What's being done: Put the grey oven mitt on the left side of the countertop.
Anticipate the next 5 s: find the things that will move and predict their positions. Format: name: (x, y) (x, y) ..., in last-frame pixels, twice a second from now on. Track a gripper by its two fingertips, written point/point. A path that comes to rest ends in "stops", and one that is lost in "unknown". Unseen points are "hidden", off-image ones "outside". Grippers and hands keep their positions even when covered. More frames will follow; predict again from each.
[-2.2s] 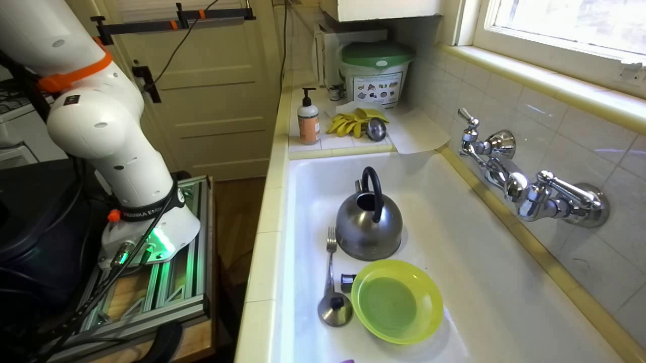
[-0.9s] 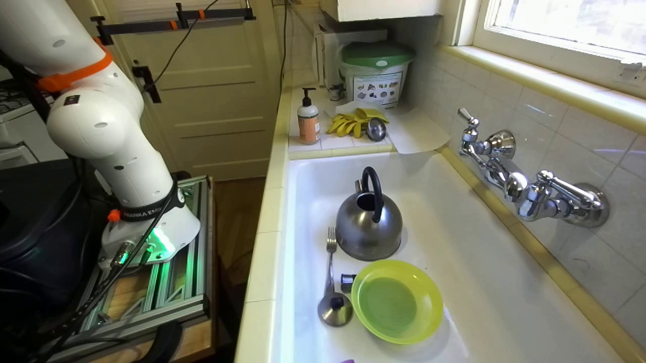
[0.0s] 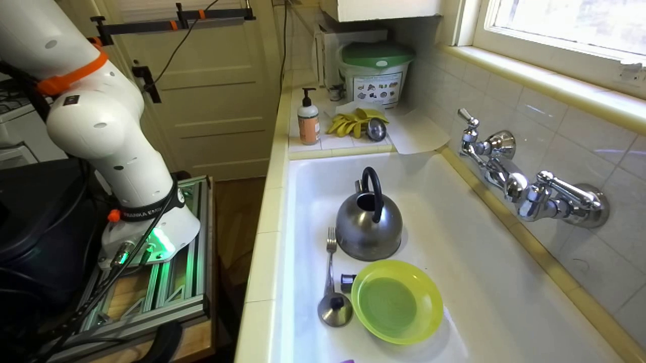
grey quilted oven mitt: hidden hidden (333, 9) (335, 10) (328, 11) (308, 13) (292, 19) (289, 23) (287, 25) (291, 38) (304, 53)
gripper: outside outside outside outside outside outside outside outside outside outside (295, 24)/(295, 23)

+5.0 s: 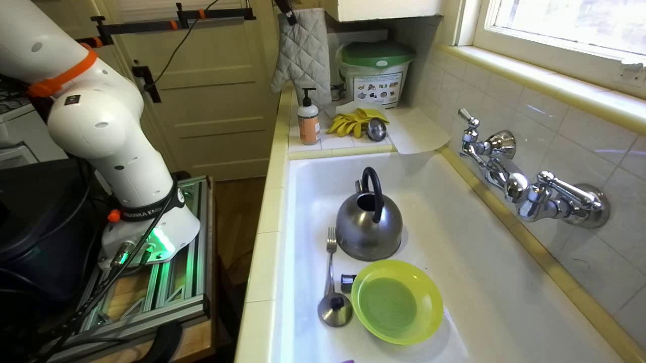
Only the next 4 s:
grey quilted oven mitt: (304, 53) (306, 69) (307, 78) (313, 89) (316, 95) (318, 106) stops
gripper: (295, 24)/(295, 23) (297, 36)/(297, 36) (298, 48)/(298, 47) (305, 63)/(305, 62) (302, 78)/(304, 73) (303, 70)/(307, 59) (305, 45)/(310, 31) (294, 8)/(294, 0) outside

